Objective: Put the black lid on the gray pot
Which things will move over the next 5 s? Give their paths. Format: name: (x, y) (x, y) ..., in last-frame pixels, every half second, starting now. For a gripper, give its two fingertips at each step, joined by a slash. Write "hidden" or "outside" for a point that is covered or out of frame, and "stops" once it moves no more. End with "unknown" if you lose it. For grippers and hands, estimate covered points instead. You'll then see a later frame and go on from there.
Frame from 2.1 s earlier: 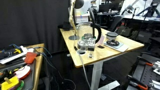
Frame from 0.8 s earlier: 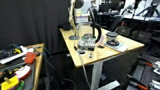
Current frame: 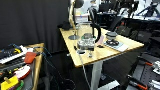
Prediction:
black robot gripper: (117, 15)/(129, 17) (114, 24)/(125, 27) (113, 27)/(124, 29) (111, 34)/(122, 36) (108, 38)/(119, 39) (107, 38)/(117, 40) (108, 38)/(118, 39) (109, 39)/(120, 40) (110, 41)/(120, 42) (111, 41)/(117, 42) (112, 41)/(115, 41)

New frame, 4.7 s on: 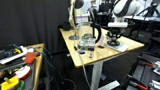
black lid: (114, 43) (113, 42) (112, 37) (110, 31) (111, 29) (111, 30) (111, 30) (112, 31) (112, 32) (112, 33) (112, 33)
black robot gripper: (112, 41)/(116, 42) (112, 41)/(115, 41) (110, 35)/(114, 36) (109, 29)/(112, 30) (109, 28)/(113, 28) (110, 28)/(113, 29) (110, 28)/(113, 29) (110, 29)/(113, 30) (111, 30)/(113, 30) (111, 31)/(113, 32) (111, 31)/(113, 32)

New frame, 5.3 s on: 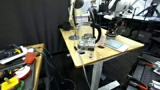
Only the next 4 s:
black robot gripper: (110, 31)/(113, 32) (110, 31)/(113, 32) (110, 31)/(112, 31) (110, 31)/(113, 32) (110, 31)/(113, 32) (109, 31)/(114, 33) (108, 30)/(115, 33) (109, 23)/(116, 26) (109, 22)/(117, 24)

